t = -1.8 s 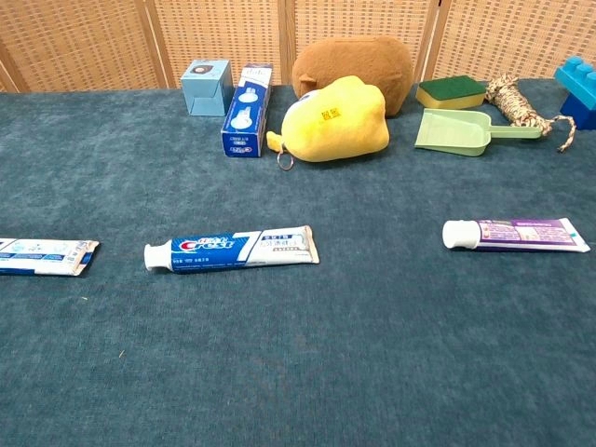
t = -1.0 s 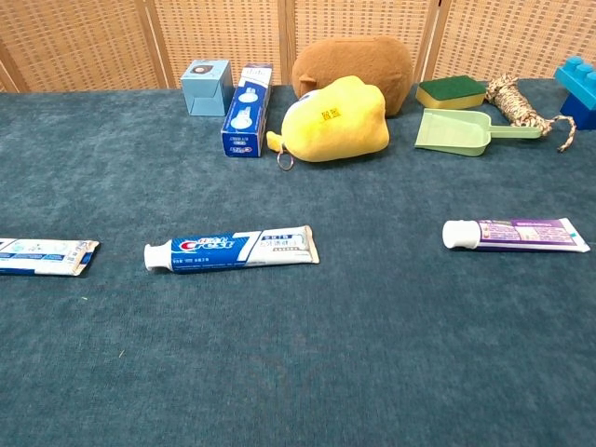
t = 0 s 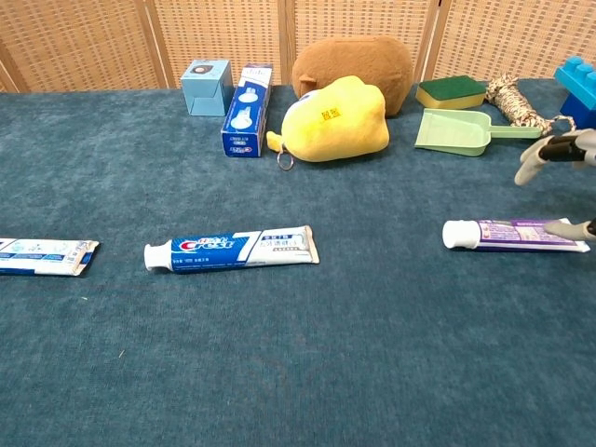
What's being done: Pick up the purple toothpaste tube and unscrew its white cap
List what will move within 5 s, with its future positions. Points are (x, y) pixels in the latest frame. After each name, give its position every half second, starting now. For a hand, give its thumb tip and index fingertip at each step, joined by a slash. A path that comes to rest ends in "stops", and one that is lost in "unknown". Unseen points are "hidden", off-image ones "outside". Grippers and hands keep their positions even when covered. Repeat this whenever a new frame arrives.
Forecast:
purple toothpaste tube with white cap: (514, 235) (514, 235) (513, 236) (497, 237) (497, 230) (508, 233) (518, 235) (514, 198) (492, 192) (465, 192) (438, 192)
left robot hand: outside outside outside outside outside outside outside outside (23, 138)/(79, 81) (114, 154)/(169, 103) (193, 169)/(250, 121)
right robot hand: (545, 227)/(519, 183) (546, 241)/(525, 203) (542, 250)/(528, 216) (527, 251)/(513, 220) (520, 247)/(508, 214) (529, 251)/(517, 216) (541, 249)/(526, 216) (546, 215)/(528, 181) (527, 210)/(506, 171) (499, 211)/(479, 172) (471, 210)/(451, 172)

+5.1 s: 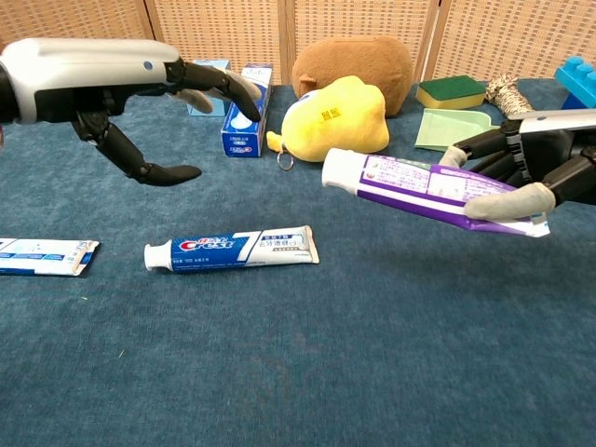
purple toothpaste tube with white cap: (432, 191) (405, 193) (384, 192) (379, 194) (379, 194) (381, 193) (389, 194) (393, 180) (385, 161) (380, 152) (378, 155)
left robot hand: (200, 171)/(258, 120) (235, 183)/(293, 132) (264, 194)/(323, 142) (275, 189)/(324, 153) (277, 189)/(312, 159) (276, 188)/(303, 159) (265, 182)/(290, 170) (253, 176)/(284, 165) (259, 168)/(316, 105) (274, 160)/(327, 114) (280, 159)/(318, 124)
right robot hand: (466, 210)/(445, 171) (440, 212)/(419, 173) (418, 210)/(402, 173) (413, 215)/(397, 176) (414, 215)/(398, 176) (416, 213)/(399, 175) (423, 207)/(407, 173) (427, 190)/(412, 160) (421, 170)/(407, 143) (418, 162)/(405, 137) (416, 166)/(403, 140)

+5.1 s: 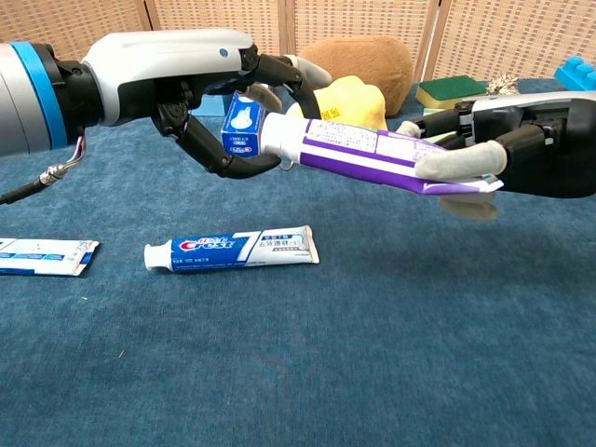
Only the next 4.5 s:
purple toothpaste tube with white cap: (377, 156) (378, 163) (395, 195) (385, 214) (406, 191) (460, 162) (504, 188) (508, 220) stops
left robot hand: (280, 159)/(316, 125) (282, 152)/(304, 123) (272, 142)/(291, 127) (275, 155)/(294, 147) (199, 82)/(248, 50) (37, 47)/(77, 15) outside outside outside outside
right robot hand: (415, 168)/(402, 142) (416, 185)/(405, 153) (426, 218)/(413, 177) (414, 231)/(400, 189) (434, 208)/(424, 170) (484, 176)/(480, 141) (524, 200)/(519, 169) (553, 162)/(533, 171) (584, 133)/(569, 133) outside

